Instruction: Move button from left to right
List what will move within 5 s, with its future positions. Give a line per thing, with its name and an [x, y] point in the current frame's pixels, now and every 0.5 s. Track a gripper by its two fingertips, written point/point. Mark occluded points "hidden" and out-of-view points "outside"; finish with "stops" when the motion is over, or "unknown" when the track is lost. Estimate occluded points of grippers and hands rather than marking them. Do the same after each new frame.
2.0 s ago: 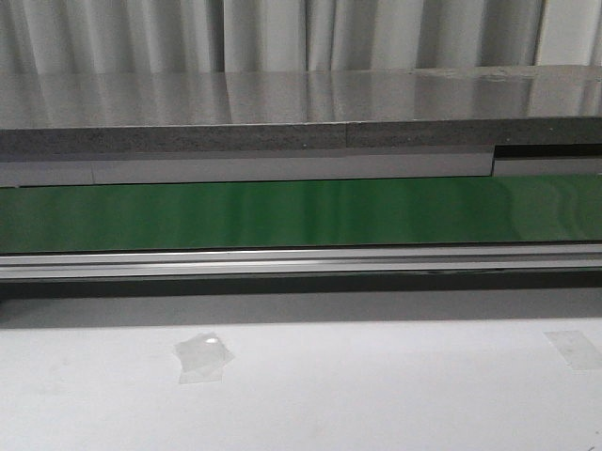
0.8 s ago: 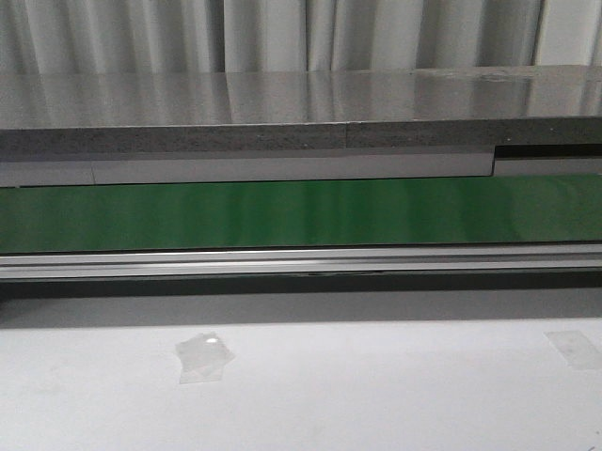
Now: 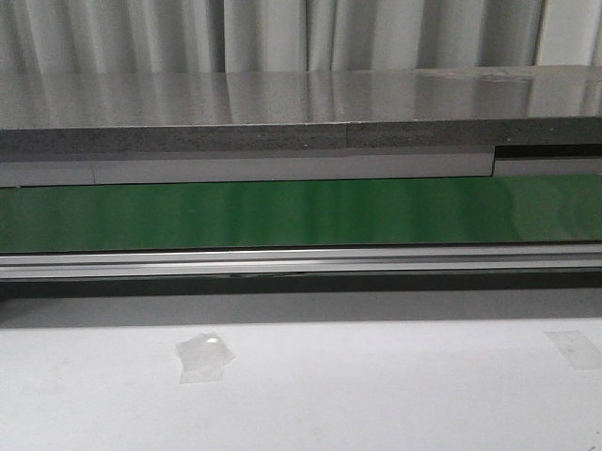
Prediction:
black push button with yellow cap: hidden hidden hidden hidden hidden [4, 201] [37, 206] [85, 205] [128, 205] [174, 204] [222, 203]

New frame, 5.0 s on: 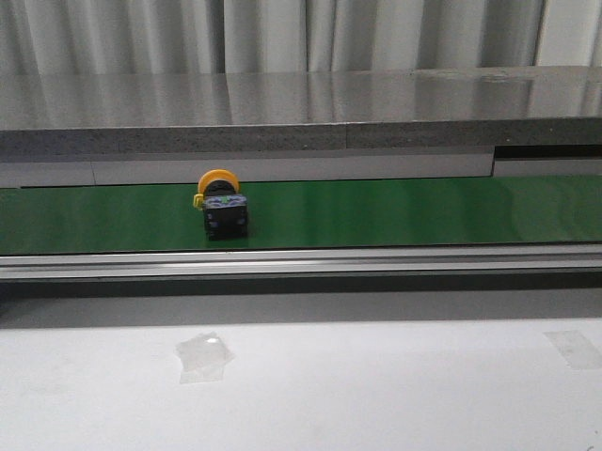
black push button with yellow cap: [222, 203] [269, 202] [318, 202] [362, 201] [408, 200] [450, 199] [489, 198] [531, 197] [564, 195] [562, 194] hidden
robot's right gripper: outside outside outside outside outside outside outside [554, 155]/outside [556, 221]/outside [565, 218]/[598, 213] outside

